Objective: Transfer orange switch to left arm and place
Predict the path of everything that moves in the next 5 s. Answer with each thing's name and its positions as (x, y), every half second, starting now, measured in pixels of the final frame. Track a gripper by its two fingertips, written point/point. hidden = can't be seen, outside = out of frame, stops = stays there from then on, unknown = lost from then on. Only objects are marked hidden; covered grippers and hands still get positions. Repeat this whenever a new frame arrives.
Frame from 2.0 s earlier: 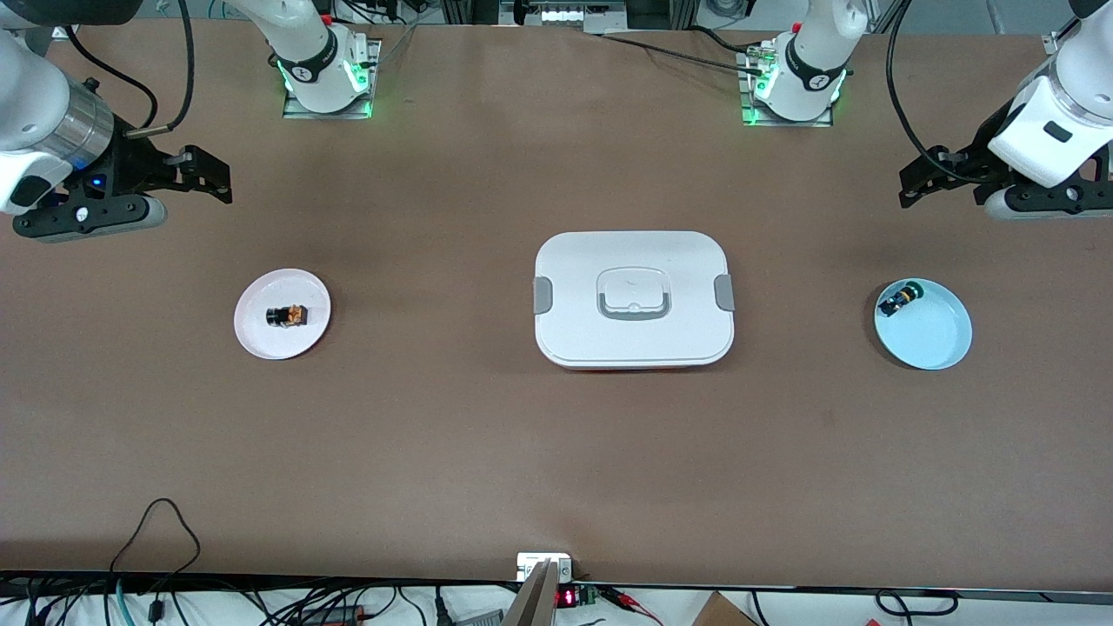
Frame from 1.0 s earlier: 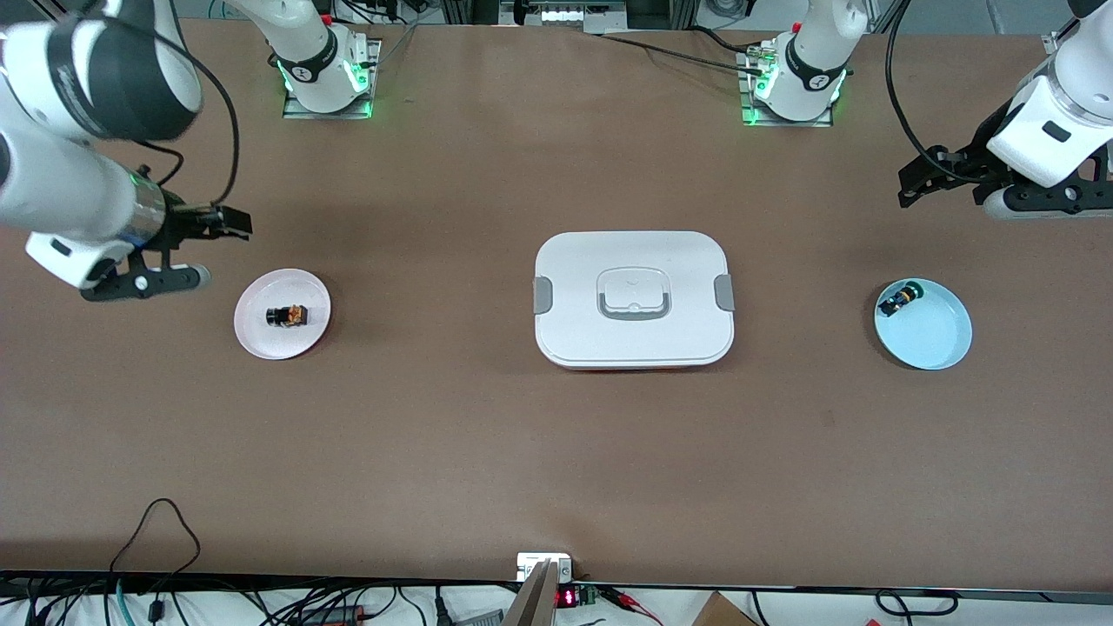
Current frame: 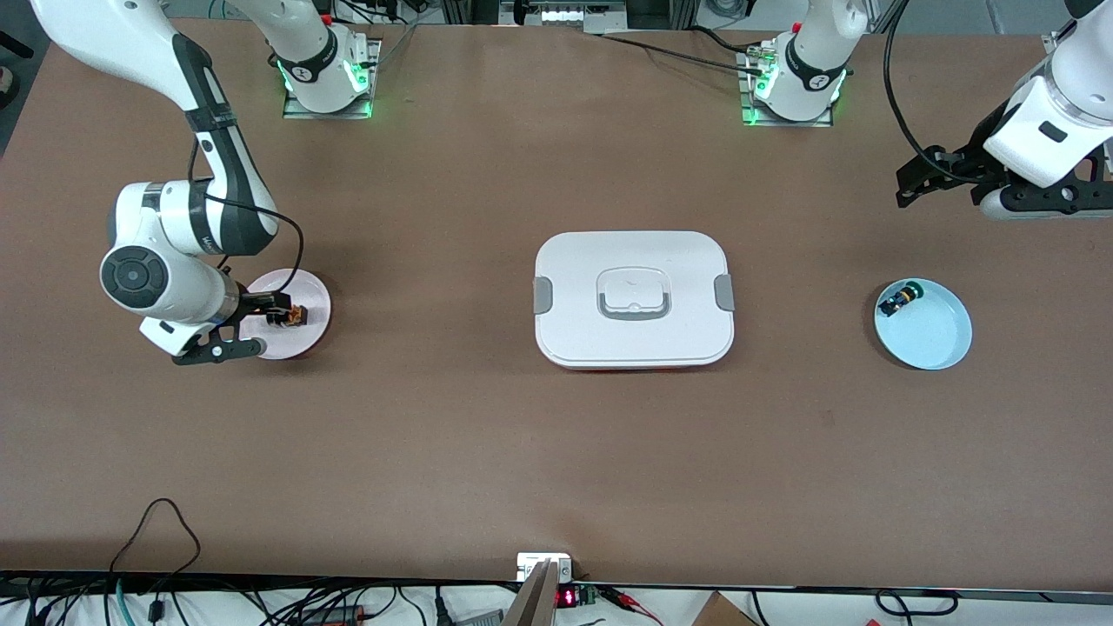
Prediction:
orange and black switch: (287, 317) (287, 317) (287, 317) (287, 317) (287, 317) (287, 317) (287, 310) (276, 304) (282, 294) (309, 256) (337, 221)
robot's right gripper: (227, 314)/(278, 309) (243, 312)/(292, 307) (251, 317)/(298, 312) (257, 316)/(302, 312) (258, 314)/(304, 312) (266, 315)/(300, 313) (271, 306)/(304, 305) (251, 302)/(287, 300) (265, 291)/(301, 286) (299, 261)/(332, 246) (330, 221)/(356, 199)

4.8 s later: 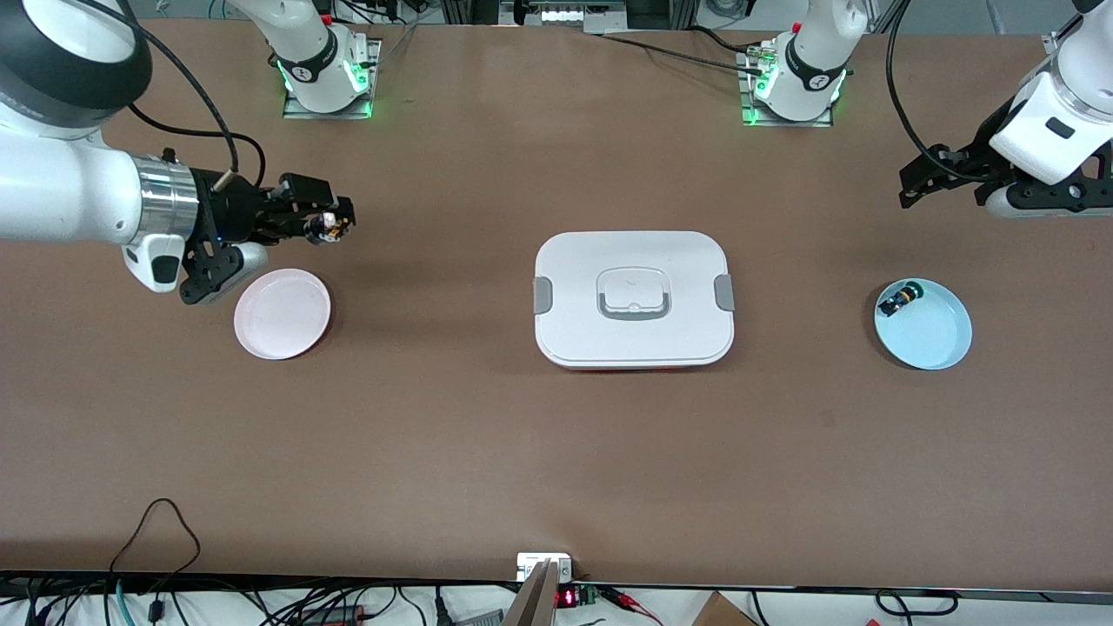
orange and black switch: (325, 226) (351, 215) (389, 208) (427, 201) (464, 197) (517, 190) (569, 181) (587, 181) (606, 181) (614, 181) (617, 181)
robot's left gripper: (904, 201)/(973, 200) (904, 201)/(973, 199) (905, 201)/(974, 199) (905, 201)/(974, 199) (876, 190)/(942, 191) (799, 164)/(844, 174) (764, 150)/(788, 170) (766, 186)/(760, 215) (720, 179)/(714, 207) (670, 176)/(667, 203) (628, 169)/(630, 194)
robot's right gripper: (318, 229)/(348, 208) (347, 216)/(368, 192) (378, 210)/(395, 185) (417, 208)/(432, 171) (455, 218)/(463, 169) (521, 214)/(515, 160) (595, 206)/(588, 154) (618, 208)/(615, 154) (620, 209)/(617, 156) stops

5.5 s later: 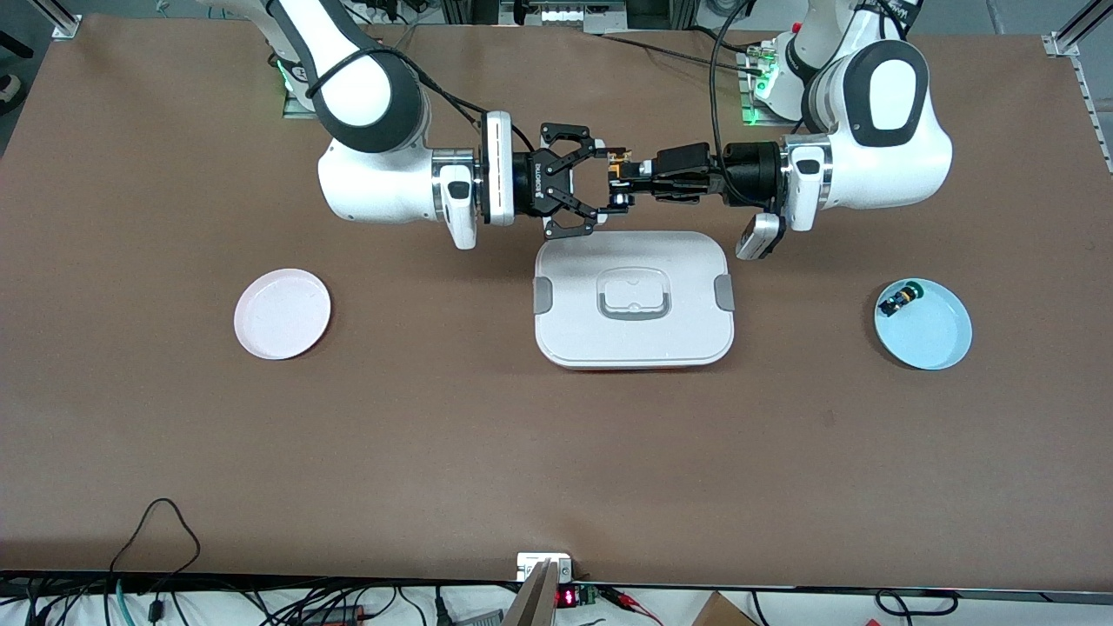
orange and black switch: (621, 181) (621, 181) (623, 179) (660, 188) (725, 207) (765, 219) hidden hidden hidden (948, 341) (938, 337)
robot's left gripper: (620, 174)/(622, 185) (621, 173)/(622, 184) (622, 173)/(623, 184) (634, 173)/(639, 186) (703, 191)/(717, 207) (800, 224)/(817, 243) (880, 275)/(890, 297) (939, 316)/(942, 338) (963, 334)/(966, 354) (957, 330)/(960, 349) (940, 324)/(943, 343)
robot's right gripper: (627, 207)/(625, 155) (627, 207)/(625, 154) (616, 222)/(615, 153) (569, 253)/(574, 187) (464, 288)/(472, 229) (404, 272)/(417, 223) (341, 254)/(377, 225) (259, 240)/(314, 224) (183, 251)/(248, 246) (134, 244)/(203, 242) (127, 232)/(195, 232)

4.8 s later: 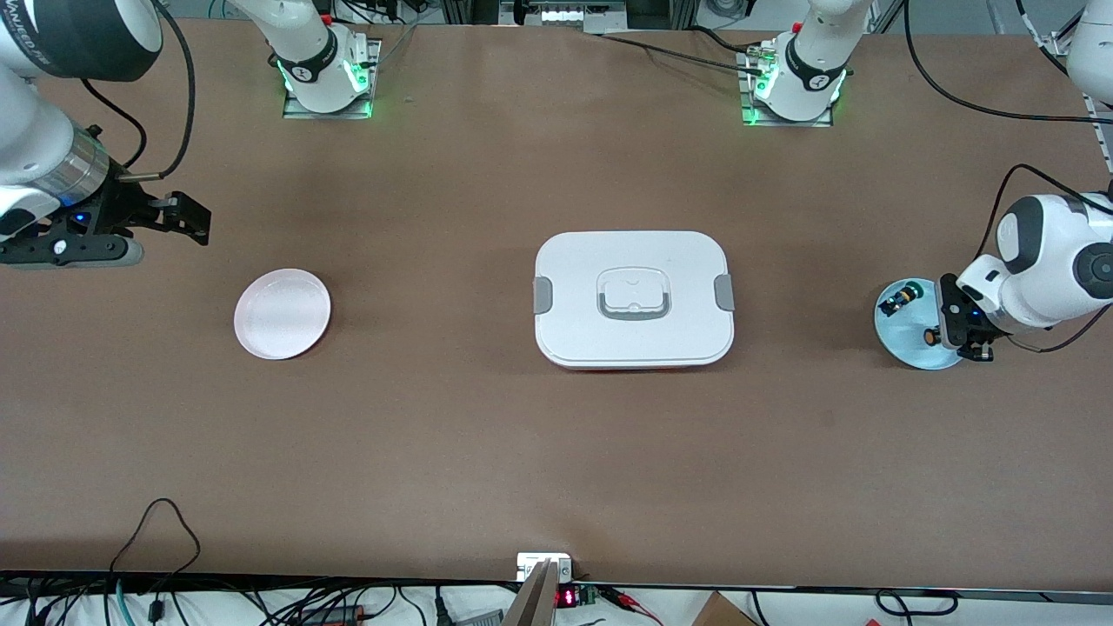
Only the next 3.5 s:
robot's left gripper: (947, 325)/(949, 344) (934, 324)/(936, 343) (939, 316)/(944, 360) (969, 286)/(980, 339) (946, 235)/(976, 289) (921, 225)/(972, 270) (916, 218)/(986, 234) (910, 221)/(977, 225)
robot's right gripper: (132, 240)/(201, 239) (114, 231)/(182, 229) (116, 223)/(184, 222) (118, 217)/(186, 216) (117, 211)/(185, 211) stops

